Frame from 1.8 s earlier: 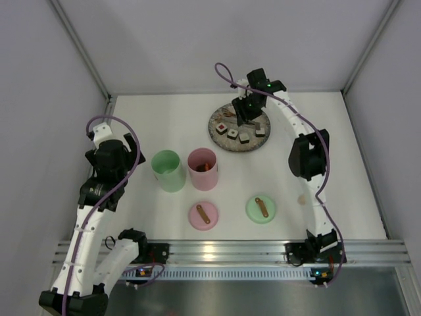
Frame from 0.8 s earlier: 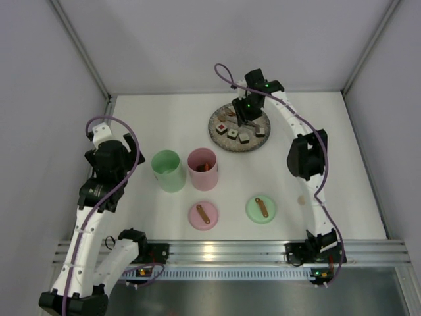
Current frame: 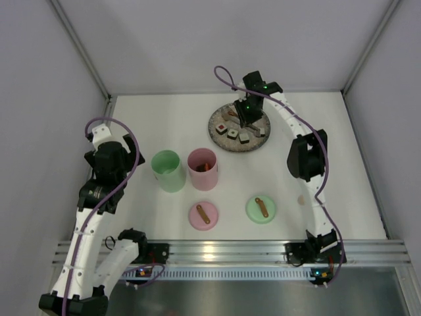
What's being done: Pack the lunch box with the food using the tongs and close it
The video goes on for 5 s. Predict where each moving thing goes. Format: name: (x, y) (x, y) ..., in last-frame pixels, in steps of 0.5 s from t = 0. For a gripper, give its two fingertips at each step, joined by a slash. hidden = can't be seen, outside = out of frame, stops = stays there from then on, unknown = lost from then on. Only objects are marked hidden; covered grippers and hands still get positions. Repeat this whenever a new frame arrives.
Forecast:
metal tongs: (242, 121) (243, 118) (241, 117) (229, 134) (231, 152) (235, 161) (256, 141) (267, 131) (266, 134) (265, 136) (258, 130)
reddish-brown food piece: (232, 113) (235, 111) (231, 109) (209, 123) (207, 149) (206, 168) stops
sushi roll with pale centre: (260, 132) (260, 132) (260, 132) hidden hidden hidden hidden (260, 132) (260, 132) (258, 131) (248, 122)
robot's right gripper: (242, 128)/(247, 126) (244, 125)/(249, 122) (246, 122)/(252, 119) (234, 147)/(239, 143) (234, 170)/(240, 164) (233, 169)/(240, 162) (254, 137)/(263, 132) (266, 138)/(276, 136) (264, 137)/(274, 135) (265, 141)/(273, 140) (262, 137)/(269, 136)

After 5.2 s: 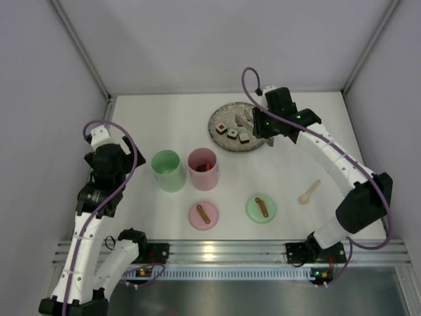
metal tongs: (256, 128) (212, 139) (197, 151) (210, 137) (224, 123) (245, 127) (255, 140) (255, 145) (255, 137) (215, 136) (189, 155)
sushi roll with pale centre: (244, 119) (189, 131) (166, 155) (167, 161) (168, 168) stops
sushi roll with light green centre: (244, 138) (244, 138) hidden hidden (244, 138) (244, 138) (244, 138) (245, 137) (243, 130) (197, 126) (168, 154)
robot's left gripper: (112, 162)/(136, 151) (108, 164)/(131, 150) (101, 166)/(123, 150) (100, 166)/(122, 150) (102, 165)/(124, 150) (103, 165)/(126, 150) (102, 165)/(126, 150) (108, 164)/(131, 151) (106, 164)/(129, 151) (104, 164)/(128, 151) (102, 165)/(125, 151)
robot's right gripper: (255, 133)/(261, 131) (212, 150)/(217, 145) (196, 166)/(200, 160) (191, 163)/(198, 153) (209, 139)/(218, 132) (254, 139)/(264, 136) (252, 146)/(262, 143) (255, 151)/(262, 149) (255, 140)/(262, 138) (212, 143)/(217, 138) (195, 164)/(200, 158)

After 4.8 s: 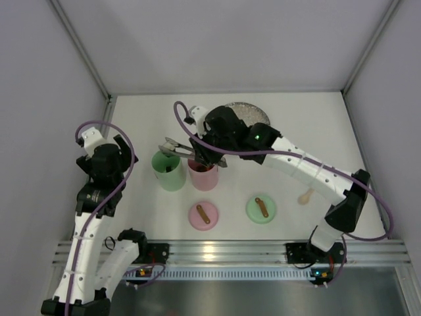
metal tongs: (190, 154) (187, 157) (199, 142) (232, 131) (250, 134) (250, 138) (249, 140) (249, 141) (246, 133) (214, 137) (193, 154)
sushi roll with light green centre: (169, 147) (167, 164) (166, 171) stops
sushi roll with green centre: hidden hidden hidden (232, 134) (232, 134) (232, 134) (232, 134) (232, 134) (229, 123) (188, 128) (168, 151)
robot's right gripper: (197, 159)/(202, 154) (191, 166)/(197, 158) (194, 155)/(201, 147) (243, 127)/(254, 123) (251, 143)/(260, 139) (249, 141)/(257, 137) (248, 142)/(257, 139) (248, 147)/(257, 144) (252, 141)/(259, 139) (219, 143)/(225, 138) (196, 166)/(201, 159)

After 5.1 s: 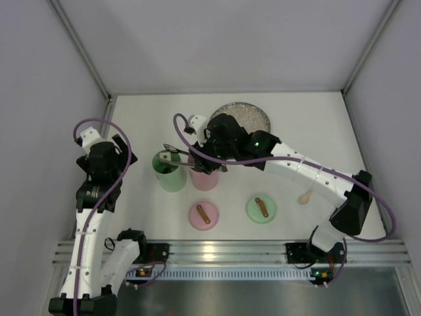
metal tongs: (189, 159) (188, 151) (223, 134) (238, 127) (237, 122) (235, 118) (205, 137) (192, 151) (190, 152) (213, 136) (266, 135)
sushi roll with green centre: (165, 157) (171, 166) stops
sushi roll with red centre: hidden hidden (221, 128) (221, 125) (220, 118) (219, 110) (182, 132) (168, 149) hidden hidden hidden
robot's right gripper: (196, 167)/(202, 159) (196, 159)/(203, 150) (244, 125)/(254, 120) (239, 141)/(248, 137) (239, 137)/(245, 134) (237, 124)/(243, 121) (211, 140)/(215, 135) (198, 159)/(203, 152) (197, 160)/(203, 150) (216, 145)/(225, 136) (267, 142)/(278, 138)

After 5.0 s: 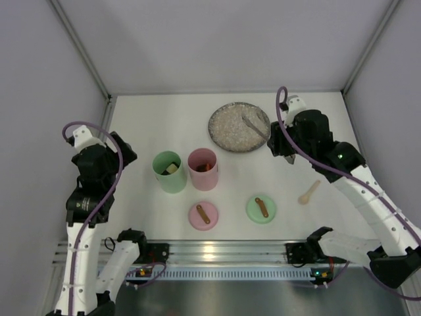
metal tongs: (271, 135) (287, 138) (302, 132) (300, 123) (297, 133) (297, 136) stops
robot's left gripper: (105, 160)/(128, 145) (106, 160)/(130, 147) (111, 158)/(136, 147) (114, 158)/(139, 148) (144, 158)/(167, 155) (154, 165)/(176, 165) (188, 190)/(213, 193) (191, 207)/(209, 205) (192, 212)/(205, 209) (199, 210)/(202, 210) (200, 209)/(202, 209)
robot's right gripper: (269, 142)/(280, 139) (285, 143)/(296, 142) (298, 137)/(308, 138) (297, 129)/(307, 130) (295, 140)/(306, 141) (291, 137)/(309, 140) (302, 120)/(324, 124) (292, 121)/(313, 123) (282, 125)/(304, 125) (284, 124)/(306, 122) (286, 122)/(309, 120)

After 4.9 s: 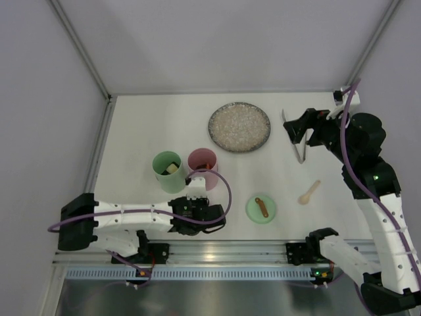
pink lid with brown strap: hidden (212, 211) (200, 157) (202, 157) (203, 160) stops
robot's left gripper: (199, 210)/(201, 210) (209, 205)/(211, 206) (196, 149)/(198, 149) (200, 144)/(202, 145) (202, 153)/(203, 153) (199, 153)/(200, 153) (197, 154)/(199, 154) (199, 155)/(201, 155) (196, 156)/(207, 156) (196, 144)/(212, 146) (199, 148)/(217, 151)
robot's right gripper: (286, 123)/(308, 121) (291, 118)/(315, 117) (296, 114)/(322, 115) (296, 114)/(322, 115) (293, 115)/(318, 115) (293, 115)/(317, 115) (292, 116)/(317, 115) (292, 116)/(317, 115) (292, 116)/(317, 115) (290, 117)/(314, 115) (286, 118)/(310, 115)

